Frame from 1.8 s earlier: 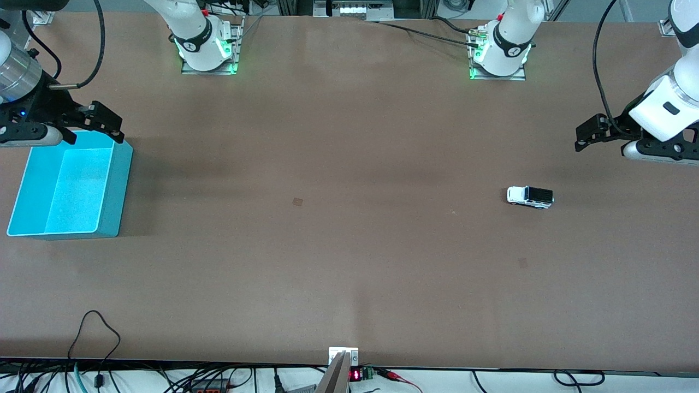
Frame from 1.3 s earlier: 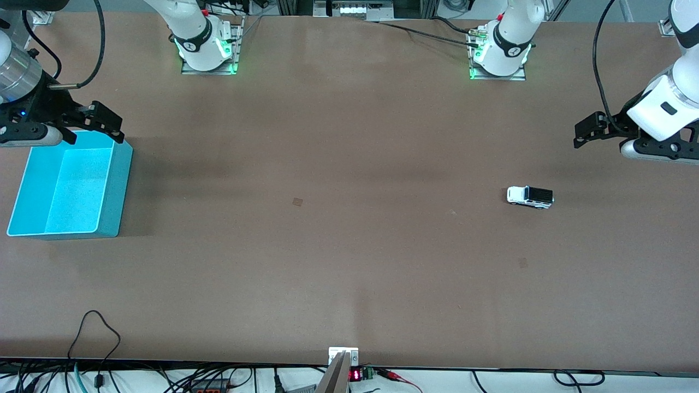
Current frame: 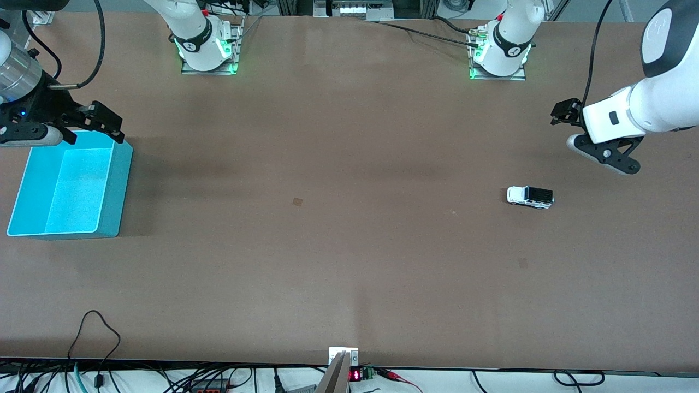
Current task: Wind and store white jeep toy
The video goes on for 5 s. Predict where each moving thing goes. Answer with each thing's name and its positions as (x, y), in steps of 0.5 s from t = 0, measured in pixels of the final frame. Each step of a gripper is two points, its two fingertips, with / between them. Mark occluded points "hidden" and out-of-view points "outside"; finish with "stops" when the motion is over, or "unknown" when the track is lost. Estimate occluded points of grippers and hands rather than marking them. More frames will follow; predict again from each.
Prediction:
white jeep toy: (530, 196) (530, 196) (530, 196) (530, 196) (530, 196) (530, 196) (531, 197) (535, 197) (556, 196) (575, 195) (582, 194)
robot's left gripper: (555, 121)/(590, 138) (551, 140)/(572, 169) (542, 161)/(551, 191) (540, 175)/(545, 202) (539, 179)/(543, 205) (532, 186)/(535, 205) (533, 189)/(536, 203) (534, 188)/(537, 203) (558, 187)/(562, 201) (578, 187)/(581, 201) (585, 187)/(588, 201)

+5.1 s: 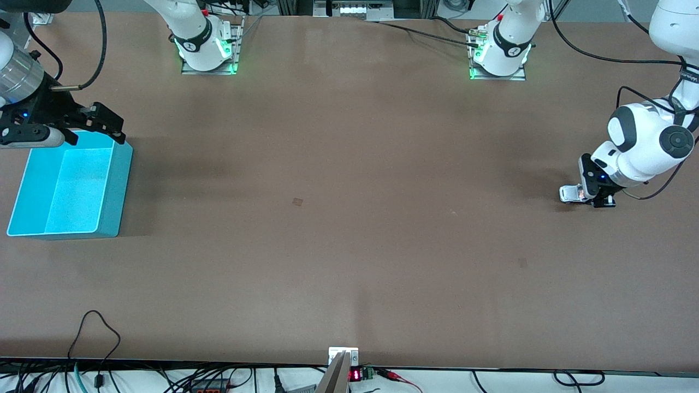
white jeep toy: (583, 194) (569, 194) (542, 192) (496, 190) (444, 188) (393, 186) (341, 184) (302, 182) (294, 182) (286, 181) (281, 181)
robot's left gripper: (585, 186)/(588, 201) (589, 180)/(594, 206) (607, 170)/(615, 200) (592, 164)/(613, 193) (560, 161)/(595, 179) (577, 160)/(622, 161) (585, 164)/(630, 164) (584, 153)/(628, 152) (579, 148)/(623, 148) stops
robot's right gripper: (78, 141)/(121, 141) (78, 141)/(121, 141) (78, 141)/(121, 141) (78, 141)/(121, 141) (78, 141)/(121, 141) (78, 141)/(121, 141) (78, 141)/(121, 141) (78, 141)/(122, 141) (100, 152)/(142, 147) (169, 172)/(202, 153) (197, 187)/(224, 167)

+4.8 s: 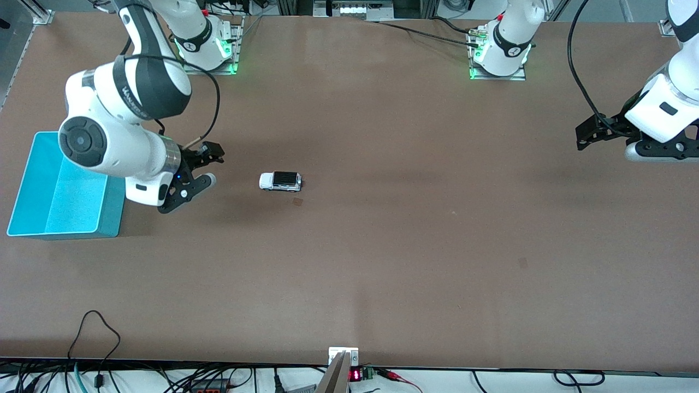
white jeep toy: (281, 181) (281, 181) hidden hidden hidden hidden (281, 181) (281, 181) (280, 184) (262, 189) (207, 191)
robot's right gripper: (190, 179)/(219, 160) (223, 194)/(246, 171) (246, 207)/(260, 179) (276, 206)/(288, 178) (274, 207)/(288, 179) (276, 209)/(286, 181) (281, 199)/(286, 171) (282, 198)/(287, 172) (279, 196)/(284, 173) (273, 194)/(277, 180) (195, 198)/(205, 184)

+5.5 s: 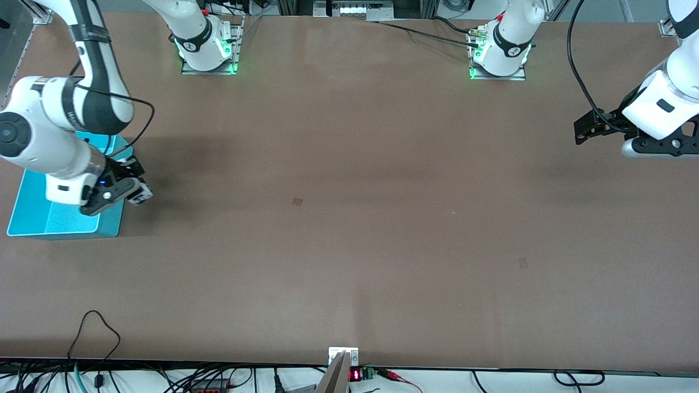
white jeep toy: (132, 189) (76, 175) (62, 173) (74, 175) (78, 176) (83, 177) stops
robot's right gripper: (123, 190)/(139, 180) (55, 176)/(74, 171) (52, 178)/(69, 177) (65, 175)/(81, 175) (71, 176)/(88, 176) (37, 182)/(70, 178) (30, 182)/(66, 175) (61, 175)/(99, 168) (59, 162)/(100, 158) (58, 146)/(100, 142) (55, 144)/(98, 140)

